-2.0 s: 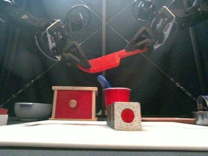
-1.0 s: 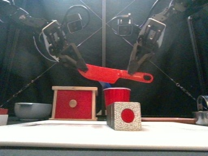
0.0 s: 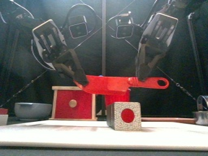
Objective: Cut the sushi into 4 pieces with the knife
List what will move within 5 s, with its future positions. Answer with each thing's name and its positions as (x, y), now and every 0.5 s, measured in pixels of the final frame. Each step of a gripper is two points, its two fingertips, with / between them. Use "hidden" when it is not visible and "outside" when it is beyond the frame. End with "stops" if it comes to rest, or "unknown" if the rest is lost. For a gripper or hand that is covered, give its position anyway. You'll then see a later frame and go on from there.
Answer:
red plastic knife: (119, 84) (122, 92) (124, 94) (124, 94) (124, 95) (125, 102) (125, 111) (125, 114) (125, 114) (122, 112) (118, 101)
left gripper: (87, 85)/(85, 83) (89, 93)/(88, 91) (91, 95)/(90, 93) (91, 96)/(90, 94) (91, 97)/(90, 95) (91, 105)/(89, 103) (90, 114)/(89, 112) (90, 117)/(89, 115) (90, 117)/(89, 115) (90, 115)/(89, 113) (87, 105)/(86, 103)
right gripper: (141, 81)/(139, 79) (145, 89)/(143, 87) (147, 90)/(145, 88) (148, 90)/(145, 89) (148, 91)/(146, 89) (148, 97)/(145, 95) (148, 106)/(146, 104) (149, 110)/(146, 108) (147, 110)/(144, 109) (141, 109)/(139, 107) (137, 97)/(135, 96)

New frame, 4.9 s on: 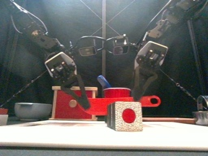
red plastic knife: (118, 105) (119, 90) (124, 85) (128, 92) (129, 92) (129, 97) (130, 108) (131, 114) (129, 114) (127, 112) (129, 103)
left gripper: (88, 109)/(87, 107) (85, 93)/(84, 91) (87, 87)/(86, 85) (92, 95)/(91, 93) (93, 95)/(91, 93) (92, 103)/(91, 101) (92, 112)/(90, 110) (92, 118)/(90, 116) (92, 118)/(91, 116) (93, 116)/(92, 114) (93, 107)/(92, 105)
right gripper: (136, 101)/(134, 100) (141, 85)/(138, 84) (150, 81)/(147, 80) (155, 88)/(152, 86) (156, 87)/(153, 86) (156, 91)/(152, 89) (157, 102)/(154, 100) (158, 109)/(155, 107) (156, 109)/(153, 107) (151, 108)/(148, 106) (154, 98)/(151, 96)

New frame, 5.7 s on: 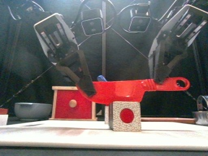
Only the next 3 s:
red plastic knife: (131, 90) (134, 92) (134, 92) (131, 101) (133, 114) stops
left gripper: (94, 95)/(92, 93) (94, 94)/(93, 92) (94, 93)/(92, 91) (92, 109)/(90, 106) (92, 119)/(90, 116) stops
right gripper: (159, 83)/(155, 82) (163, 87)/(160, 85) (163, 87)/(160, 85) (159, 94)/(156, 92) (163, 109)/(159, 107) stops

